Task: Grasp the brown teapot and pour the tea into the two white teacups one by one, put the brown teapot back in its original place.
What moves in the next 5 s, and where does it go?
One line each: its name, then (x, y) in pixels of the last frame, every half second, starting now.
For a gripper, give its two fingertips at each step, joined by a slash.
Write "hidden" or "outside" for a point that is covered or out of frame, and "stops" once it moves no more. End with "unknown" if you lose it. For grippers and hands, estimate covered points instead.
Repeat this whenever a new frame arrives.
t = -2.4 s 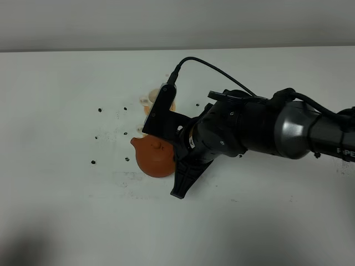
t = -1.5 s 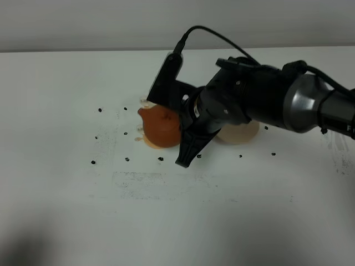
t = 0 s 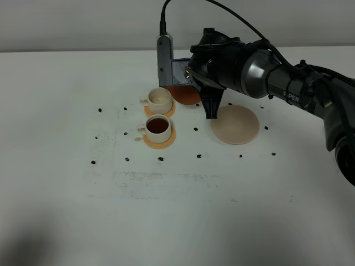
brown teapot: (185, 87) (186, 85) (186, 84) (187, 83) (187, 79) (183, 75) (182, 71) (182, 71) stops
black robot gripper: (208, 94)/(208, 87) (209, 90)/(209, 84) (210, 87)/(208, 80) (210, 83)/(208, 76) (210, 76)/(207, 70) (205, 68)/(202, 62) (202, 63)/(199, 58) (202, 62)/(199, 56) (202, 61)/(198, 56) (201, 60)/(198, 55) (201, 58)/(197, 53)

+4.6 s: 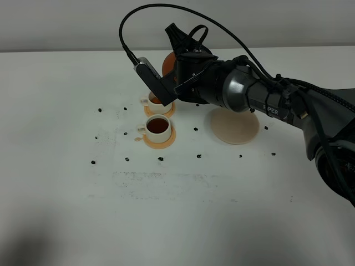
brown teapot: (182, 69) (182, 68) (183, 67) (182, 67) (182, 68) (182, 68) (181, 67) (180, 66) (167, 67) (154, 69) (145, 61)
black robot gripper: (201, 59)/(197, 54) (201, 57)/(197, 53) (201, 56)/(197, 51) (200, 55)/(196, 50) (199, 56)/(195, 51) (198, 55)/(194, 50) (197, 53)/(193, 48) (196, 52)/(191, 47) (186, 60)/(184, 55) (177, 70)/(176, 63) (170, 68)/(171, 61)

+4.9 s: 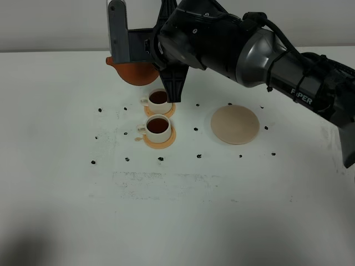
brown teapot: (138, 64) (177, 55) (192, 72) (195, 78) (212, 77) (231, 99) (237, 112) (236, 117) stops
black robot gripper: (164, 69)/(164, 62) (199, 67)/(202, 61) (208, 89)/(213, 84) (209, 95)/(214, 90) (227, 97)/(232, 92) (244, 120)/(250, 116) (248, 134)/(254, 130) (246, 138)/(256, 133) (246, 130)/(260, 122) (259, 115)/(271, 97) (278, 115)/(289, 94)

